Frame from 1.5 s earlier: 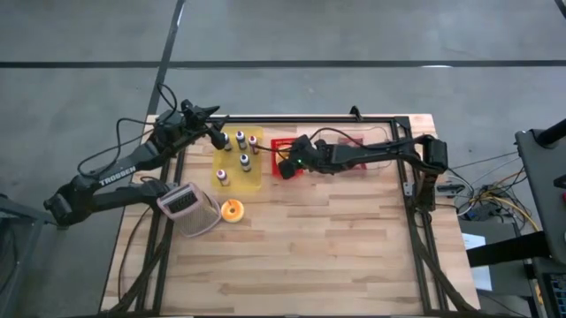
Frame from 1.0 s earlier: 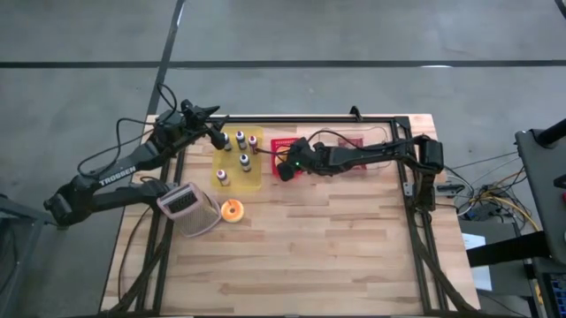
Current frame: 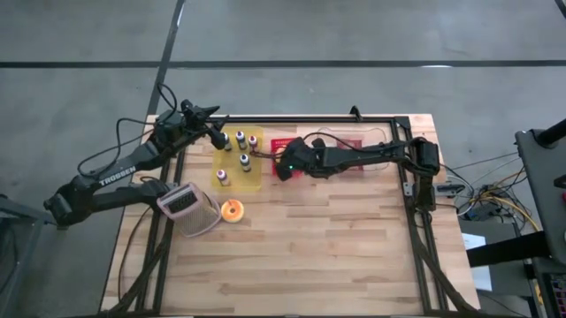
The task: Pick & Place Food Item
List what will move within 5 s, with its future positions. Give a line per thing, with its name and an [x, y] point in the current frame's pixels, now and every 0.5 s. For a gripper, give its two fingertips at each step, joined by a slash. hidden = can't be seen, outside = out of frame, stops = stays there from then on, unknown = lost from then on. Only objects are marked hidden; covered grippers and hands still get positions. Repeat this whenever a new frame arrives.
robot's right gripper: [289, 155]/[293, 153] [289, 162]/[291, 158] [289, 159]/[290, 156] [288, 163]/[289, 160] [287, 164]/[289, 162] [287, 167]/[289, 161] [286, 169]/[290, 159] [283, 162]/[288, 152] [279, 162]/[283, 152] [259, 177]/[267, 169] [248, 193]/[257, 192]

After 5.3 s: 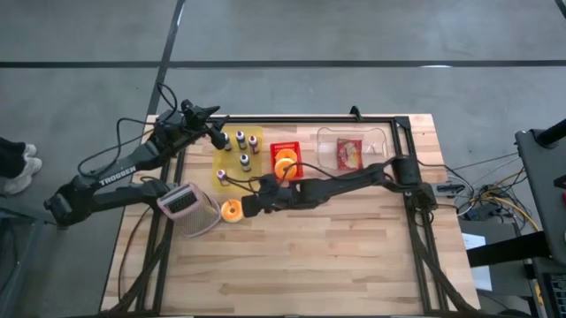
cream-frosted toy donut: [232, 210] [232, 210] [232, 210] [232, 210] [232, 210] [232, 210] [232, 210] [232, 210] [233, 210] [241, 207] [262, 201]
robot's right gripper: [243, 204]/[252, 202] [233, 207]/[242, 205] [235, 210]/[245, 209] [236, 209]/[245, 208] [235, 211]/[244, 210] [235, 211]/[243, 209] [237, 212]/[242, 211] [238, 212]/[241, 211] [237, 211]/[240, 210] [246, 209]/[249, 207] [265, 202]/[268, 201]

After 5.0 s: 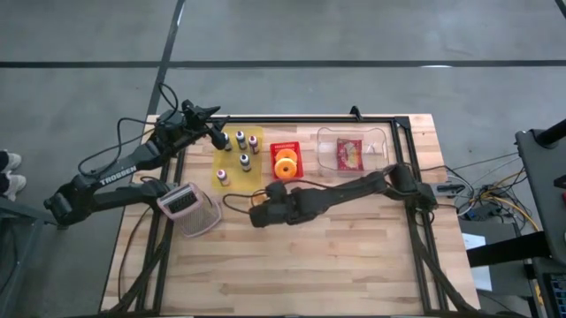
cream-frosted toy donut: [262, 201] [274, 176] hidden hidden hidden hidden hidden [285, 150] [285, 149] [284, 151] [284, 155]
robot's right gripper: [265, 202]/[268, 201] [274, 175]/[277, 174] [288, 156]/[291, 155] [296, 134]/[298, 131] [289, 138]/[291, 135] [288, 142]/[288, 139] [290, 147]/[290, 144] [288, 150]/[288, 147] [286, 152]/[287, 144] [285, 154]/[286, 145] [284, 157]/[286, 148]

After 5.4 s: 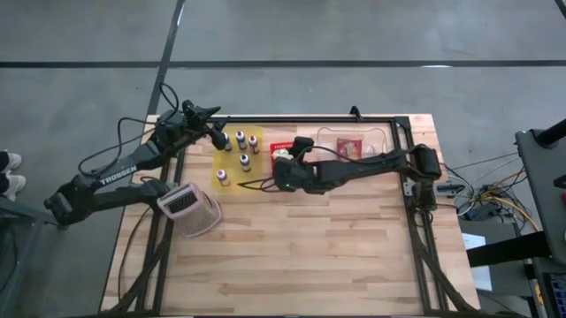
robot's left gripper: [221, 107]/[230, 116] [221, 108]/[230, 116] [221, 108]/[230, 116] [221, 108]/[230, 116] [221, 108]/[230, 116] [221, 108]/[230, 116] [221, 108]/[230, 116] [221, 108]/[230, 116] [221, 108]/[230, 116] [222, 107]/[231, 116] [218, 128]/[224, 139]
robot's right gripper: [283, 157]/[287, 148] [273, 166]/[276, 156] [257, 165]/[260, 156] [256, 173]/[258, 164] [271, 177]/[272, 168] [300, 181]/[300, 173] [326, 179]/[327, 171] [337, 182]/[338, 175] [333, 186]/[334, 179] [333, 186]/[334, 179] [336, 190]/[335, 183]

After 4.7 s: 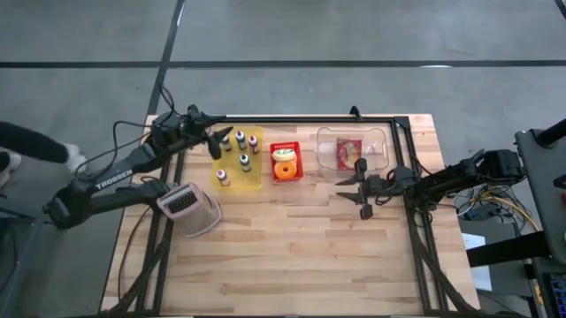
robot's left gripper: [227, 116]/[233, 126] [210, 133]/[215, 145] [210, 143]/[215, 155] stops
robot's right gripper: [335, 191]/[334, 184] [336, 190]/[336, 183] [341, 195]/[339, 188] [345, 199]/[343, 192] [346, 200]/[344, 193] [353, 205]/[350, 198] [351, 197]/[348, 190] [364, 192]/[362, 184] [371, 197]/[368, 189] stops

